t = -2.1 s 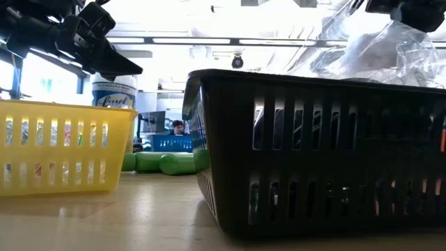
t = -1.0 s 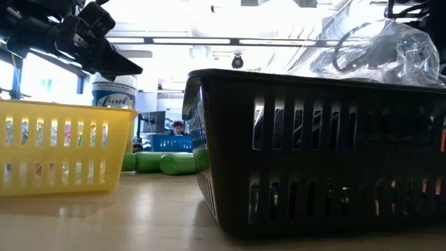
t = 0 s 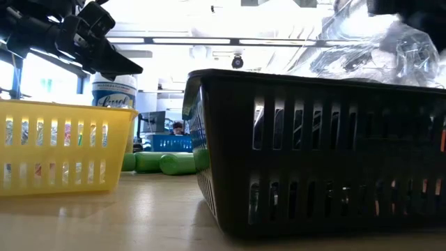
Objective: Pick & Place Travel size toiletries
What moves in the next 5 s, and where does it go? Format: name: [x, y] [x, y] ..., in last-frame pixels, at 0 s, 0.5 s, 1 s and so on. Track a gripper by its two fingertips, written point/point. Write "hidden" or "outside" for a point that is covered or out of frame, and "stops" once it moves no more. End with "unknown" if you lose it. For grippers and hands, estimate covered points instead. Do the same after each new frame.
robot's left gripper: [144, 70]/[144, 70] [144, 70]/[144, 70] [144, 69]/[144, 69] [145, 66]/[145, 66] [145, 66]/[145, 66] [145, 67]/[145, 67] [148, 55]/[148, 55] [172, 41]/[172, 41] [198, 93]/[198, 89] [207, 139]/[209, 129] [203, 167]/[204, 159]
robot's right gripper: [419, 84]/[405, 89] [381, 77]/[381, 77] [413, 121]/[413, 121] [411, 105]/[410, 105] outside outside [375, 20]/[375, 20] [371, 4]/[371, 4] [370, 19]/[369, 19] [370, 23]/[370, 23] [370, 29]/[370, 29]

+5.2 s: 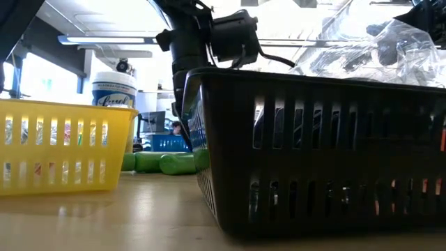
green travel bottle: [185, 164] [188, 163] [190, 162] hidden [199, 32] [135, 32] [137, 37] [171, 39] [179, 91] [174, 118] [169, 130]
robot's left gripper: [204, 175]/[205, 170] [203, 180]/[204, 180] [219, 173]/[218, 173] [269, 101]/[268, 97] [221, 31]/[219, 22] [148, 33]/[145, 22] [138, 33]/[136, 23] [190, 31]/[186, 32] [195, 93]/[189, 96] [188, 124]/[178, 126] [183, 133]/[172, 136]
robot's right gripper: [370, 29]/[370, 29] [370, 29]/[370, 29] [369, 29]/[369, 29] [370, 29]/[370, 29] [370, 31]/[370, 31] [370, 25]/[370, 25] [370, 20]/[369, 20] [370, 19]/[370, 19] [374, 17]/[374, 17] [374, 22]/[374, 22] [374, 21]/[374, 21]

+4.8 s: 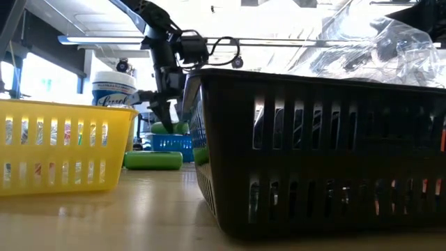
robot's left gripper: [185, 131]/[174, 133] [183, 134]/[171, 137] [185, 132]/[166, 135] [191, 90]/[174, 98] [164, 26]/[150, 18] [141, 37]/[141, 34] [142, 45]/[142, 45] [144, 72]/[144, 72] [147, 76]/[147, 76] [143, 84]/[143, 84] [143, 84]/[143, 84]
robot's right gripper: [374, 22]/[374, 22] [374, 21]/[374, 21] [374, 22]/[374, 22] [374, 22]/[374, 22] [371, 23]/[371, 23] [363, 31]/[363, 31] [356, 34]/[356, 34] [327, 28]/[327, 28] [300, 75]/[300, 75] [332, 124]/[312, 126] [350, 150]/[323, 152]

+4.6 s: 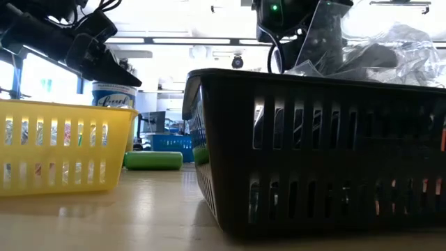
robot's left gripper: [143, 84]/[143, 84] [143, 83]/[143, 83] [144, 83]/[144, 83] [144, 83]/[143, 83] [143, 84]/[143, 84] [143, 84]/[143, 84] [143, 83]/[143, 83] [144, 81]/[144, 81] [146, 77]/[146, 77] [147, 76]/[147, 76] [152, 62]/[152, 62]
robot's right gripper: [339, 130]/[316, 133] [351, 150]/[324, 152] [303, 135]/[295, 137] [323, 134]/[310, 134] [340, 146]/[321, 147] [340, 150]/[318, 150] [341, 162]/[318, 162] [333, 171]/[310, 169] [311, 168]/[302, 166] [295, 161]/[293, 161] [234, 41]/[233, 42]

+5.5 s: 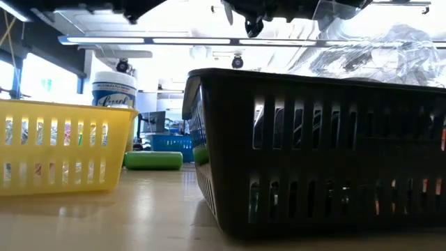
small clear toiletry packet: [225, 2] [224, 1] [224, 1] [223, 1] [186, 13] [136, 33] [123, 48] [110, 56] [100, 77] [91, 98] [94, 104]
robot's left gripper: outside outside outside outside outside [148, 35]/[147, 35] [130, 70]/[128, 71] [119, 81]/[116, 82] [113, 67]/[110, 68] [105, 103]/[101, 104] [102, 115]/[97, 116]
robot's right gripper: outside outside outside outside outside/[224, 10] outside [309, 2]/[309, 2] outside [329, 2]/[329, 2] stops

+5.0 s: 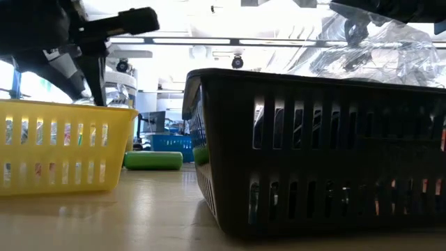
small clear toiletry packet: [94, 104] [88, 115] [82, 125] [77, 134] stops
robot's left gripper: [102, 115]/[97, 116] [95, 124]/[80, 128] [112, 106]/[70, 116] [105, 56]/[59, 63] outside [101, 12]/[101, 12] [108, 37]/[108, 37] [109, 45]/[109, 45] [109, 60]/[109, 60] [113, 52]/[113, 52] [113, 52]/[113, 52]
robot's right gripper: [330, 4]/[330, 4] [330, 4]/[330, 4] [331, 4]/[331, 4] [332, 7]/[332, 7] [332, 10]/[332, 10] outside [301, 4]/[301, 5] [313, 8]/[313, 8] [315, 29]/[315, 30] [295, 36]/[295, 36] [235, 73]/[235, 73]

